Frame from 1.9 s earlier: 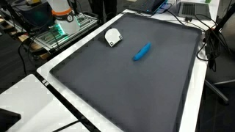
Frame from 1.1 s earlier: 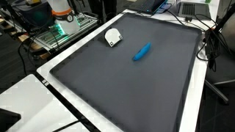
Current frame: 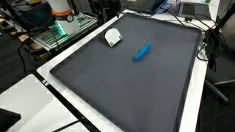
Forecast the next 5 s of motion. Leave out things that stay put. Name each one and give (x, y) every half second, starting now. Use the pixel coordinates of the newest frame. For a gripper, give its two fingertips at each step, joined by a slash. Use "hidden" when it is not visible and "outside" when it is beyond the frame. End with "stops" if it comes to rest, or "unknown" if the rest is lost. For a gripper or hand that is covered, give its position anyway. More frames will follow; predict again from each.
white dough scraper: (113, 37) (113, 37) (113, 37) (113, 37) (113, 37) (113, 37) (113, 37) (113, 36) (115, 34) (117, 27) (124, 16)
gripper: (104, 17)/(118, 17) (106, 25)/(118, 27) (106, 30)/(117, 33) (106, 31)/(117, 34) (108, 32)/(117, 35) (109, 34)/(116, 36) (111, 35)/(115, 36) (114, 35)/(115, 35) (115, 34)/(116, 34) (117, 27)/(118, 27) (122, 14)/(124, 14)

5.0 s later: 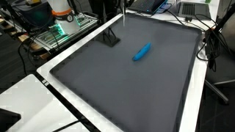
white dough scraper: (124, 16) (134, 14) (138, 13) (142, 17) (148, 24) (152, 30) (153, 35) (152, 37) (152, 39) (152, 40) (151, 41)
gripper: (122, 14)/(124, 14) (135, 11)/(136, 11) (136, 12)/(138, 12) (140, 17)/(141, 16) (146, 24)/(147, 24) (151, 31)/(152, 30) (152, 36)/(152, 35) (152, 38)/(152, 37) (152, 40)/(152, 39) (151, 40)/(151, 40) (150, 41)/(151, 41)

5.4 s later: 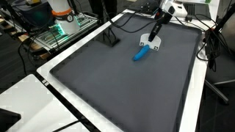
white dough scraper: (150, 42) (147, 41) (145, 41) (143, 40) (143, 37) (145, 34) (145, 35) (144, 38) (143, 40) (142, 41) (142, 42)
gripper: (149, 42)/(150, 42) (149, 42)/(149, 42) (145, 42)/(145, 41) (140, 41)/(141, 40) (142, 37)/(142, 36) (144, 34)/(144, 33) (144, 36)/(144, 35) (142, 39)/(142, 38) (142, 40)/(142, 40) (142, 41)/(142, 41) (141, 43)/(141, 42)

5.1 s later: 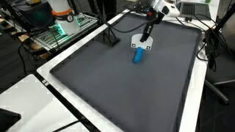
gripper: (141, 43)/(141, 42) (140, 44)/(140, 43) (139, 45)/(140, 44) (139, 45)/(139, 44) (137, 44)/(137, 44) (136, 43)/(136, 42) (139, 39)/(139, 39) (140, 39)/(141, 39) (140, 42)/(141, 41) (140, 45)/(140, 44) (141, 46)/(141, 45)

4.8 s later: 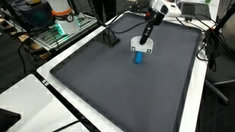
white dough scraper: (142, 45) (141, 46) (140, 47) (139, 48) (138, 48) (137, 48) (135, 48) (135, 48) (136, 46) stops
gripper: (141, 45)/(141, 45) (140, 47)/(140, 46) (139, 48)/(139, 47) (138, 49)/(138, 48) (137, 49)/(137, 48) (136, 49)/(136, 48) (134, 49)/(135, 48) (133, 49)/(134, 48) (135, 47)/(136, 46) (137, 44)/(138, 43) (136, 46)/(137, 45)

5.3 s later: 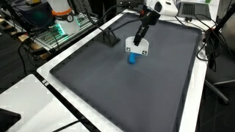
white dough scraper: (137, 46) (135, 48) (136, 49) (135, 51) (134, 52) (134, 53) (133, 53) (130, 52) (126, 51) (124, 49) (123, 48)
gripper: (135, 47)/(136, 46) (134, 49)/(134, 48) (134, 50)/(134, 49) (134, 51)/(135, 51) (133, 52)/(134, 52) (133, 53)/(133, 52) (132, 53)/(132, 52) (129, 52)/(129, 51) (125, 51)/(125, 51) (123, 50)/(123, 49) (122, 46)/(122, 45)

